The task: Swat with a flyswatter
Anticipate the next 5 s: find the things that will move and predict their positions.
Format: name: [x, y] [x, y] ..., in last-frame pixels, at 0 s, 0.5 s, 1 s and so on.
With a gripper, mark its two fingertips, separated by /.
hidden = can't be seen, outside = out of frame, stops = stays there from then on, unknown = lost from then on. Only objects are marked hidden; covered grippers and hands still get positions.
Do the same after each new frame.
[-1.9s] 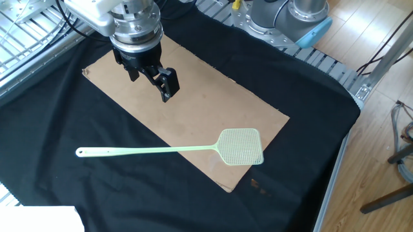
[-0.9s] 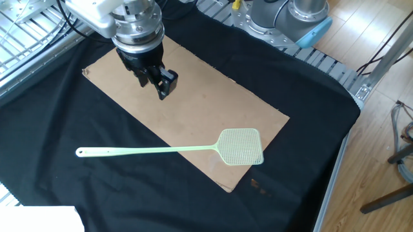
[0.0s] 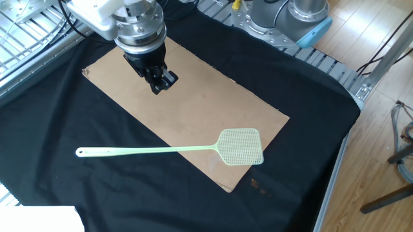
gripper: [159, 89]/[158, 88] [159, 89]/[158, 88] [159, 88]/[159, 87] [161, 91]/[161, 91] [161, 99]/[160, 98] [165, 99]/[164, 98] [162, 98]/[161, 97] [155, 94]/[154, 94] [148, 100]/[147, 100] [141, 100]/[140, 99] [138, 101]/[135, 100]

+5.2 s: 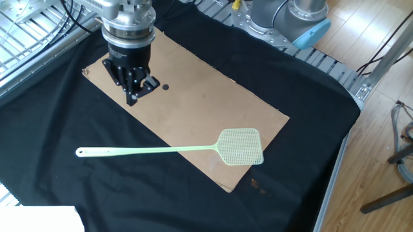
gripper: [135, 103]/[131, 101] [129, 109]/[121, 104] [132, 104]/[125, 99] [137, 97]/[131, 93] [137, 91]/[132, 88] [137, 89]/[133, 86] [139, 89]/[135, 86] [140, 89]/[136, 87] [140, 90]/[136, 88] stops

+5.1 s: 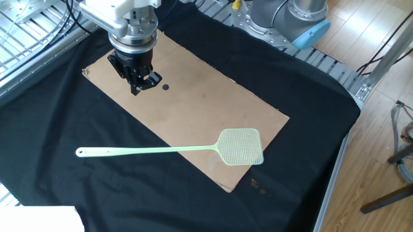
gripper: [139, 92]/[135, 90] [143, 94]/[139, 92] [143, 96]/[138, 93] [140, 100]/[136, 97] [139, 101]/[136, 98] [141, 102]/[136, 99] [147, 106]/[139, 102] [160, 110]/[146, 103] [158, 111]/[145, 103] [161, 107]/[149, 99] [159, 105]/[147, 96]

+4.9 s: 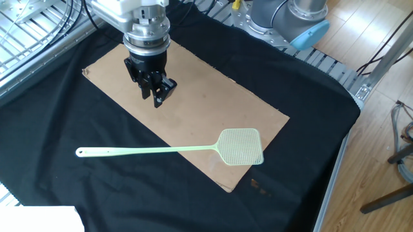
gripper: [159, 105]/[147, 96] [159, 104]/[148, 96] [161, 106]/[150, 98] [159, 104]/[148, 96] [157, 104]/[146, 96] [155, 103]/[142, 94] [160, 96]/[145, 87] [164, 110]/[148, 99] [160, 128]/[144, 117] [156, 132]/[142, 121] [155, 136]/[140, 125]

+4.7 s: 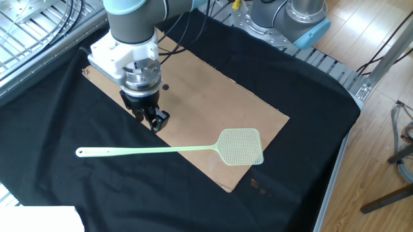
light green flyswatter: [174, 149] [174, 149] [174, 149] [174, 149] [174, 150] [174, 151] [174, 151] [174, 150] [170, 141] [161, 128] [159, 118]
gripper: [156, 132]/[141, 122] [155, 137]/[139, 126] [147, 147]/[131, 136] [141, 151]/[127, 139] [139, 152]/[126, 140] [140, 155]/[126, 142] [140, 158]/[127, 146] [139, 158]/[125, 146] [137, 158]/[126, 148] [134, 154]/[128, 149] [131, 149]/[131, 149]

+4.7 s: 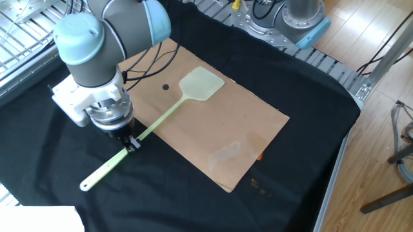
light green flyswatter: [157, 123] [161, 114] [165, 105] [172, 97] [166, 96] [159, 99] [157, 112] [158, 128] [155, 137] [153, 144] [152, 142]
gripper: [131, 151]/[129, 149] [133, 148]/[133, 147] [136, 139]/[136, 139] [157, 130]/[157, 130] [159, 127]/[158, 127] [156, 134]/[156, 134] [153, 139]/[152, 139] [155, 153]/[155, 153] [150, 171]/[150, 171] [146, 175]/[146, 175] [145, 172]/[145, 172]

